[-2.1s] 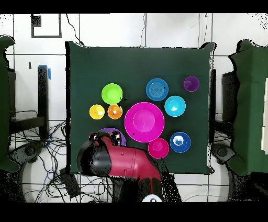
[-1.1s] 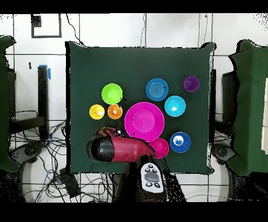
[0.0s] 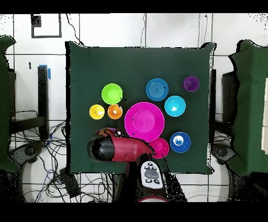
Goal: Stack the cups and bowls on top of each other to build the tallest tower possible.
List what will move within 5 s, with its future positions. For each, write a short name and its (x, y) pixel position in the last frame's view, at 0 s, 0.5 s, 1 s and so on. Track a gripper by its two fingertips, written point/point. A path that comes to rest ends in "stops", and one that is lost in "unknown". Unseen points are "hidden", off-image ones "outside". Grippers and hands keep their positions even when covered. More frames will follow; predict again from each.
gripper: (108, 132)/(116, 131) (108, 129)/(117, 129) (112, 129)/(121, 128) (109, 129)/(117, 129) (105, 127)/(114, 126) (103, 125)/(111, 124) (99, 127)/(107, 125) (94, 128)/(102, 127) (94, 130)/(102, 129) (94, 132)/(102, 131) (95, 133)/(103, 132)

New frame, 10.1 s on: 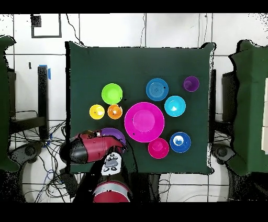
gripper: (91, 132)/(99, 131) (91, 133)/(99, 132) (91, 135)/(99, 134) (91, 137)/(99, 136) (89, 140)/(97, 139) (89, 143)/(97, 142) (90, 144)/(97, 143) (91, 145)/(98, 144) stops

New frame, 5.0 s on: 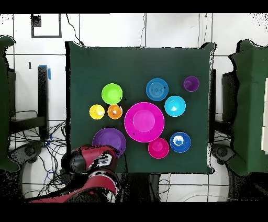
purple bowl: (109, 144) (109, 144) (109, 144) (110, 144) (112, 143) (112, 143) (113, 142) (112, 142) (111, 141) (109, 137) (108, 134)
gripper: (91, 146)/(99, 146) (92, 146)/(99, 146) (93, 146)/(100, 145) (94, 146)/(102, 145) (97, 145)/(99, 145) (97, 144)/(99, 144) (97, 144)/(99, 144) (97, 143)/(99, 143) (96, 141)/(97, 141) (94, 137)/(94, 137) (92, 135)/(92, 135)

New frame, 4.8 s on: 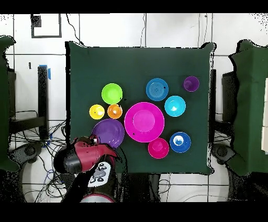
purple bowl: (108, 134) (107, 133) (106, 134) (106, 135) (105, 137) (103, 140) (103, 141) (107, 143) (108, 136) (112, 128) (120, 126)
gripper: (93, 135)/(93, 135) (92, 135)/(92, 135) (91, 136)/(91, 136) (90, 137)/(90, 137) (89, 139)/(89, 139) (87, 142)/(87, 142) (86, 144)/(86, 144) (90, 146)/(90, 146) (91, 137)/(91, 137) (95, 129)/(95, 129) (103, 125)/(103, 125)

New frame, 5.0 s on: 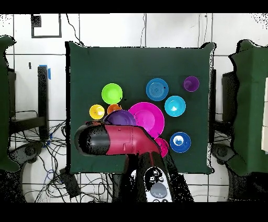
purple bowl: (120, 126) (122, 122) (123, 121) (129, 120) (135, 119) (138, 120) (140, 120) (145, 120) (151, 119) (152, 120) (147, 122)
gripper: (103, 125)/(103, 125) (105, 121)/(105, 121) (106, 121)/(106, 121) (112, 119)/(112, 119) (119, 119)/(119, 119) (122, 119)/(122, 119) (124, 120)/(124, 120) (129, 119)/(129, 119) (136, 119)/(136, 119) (138, 120)/(138, 120) (134, 124)/(134, 124)

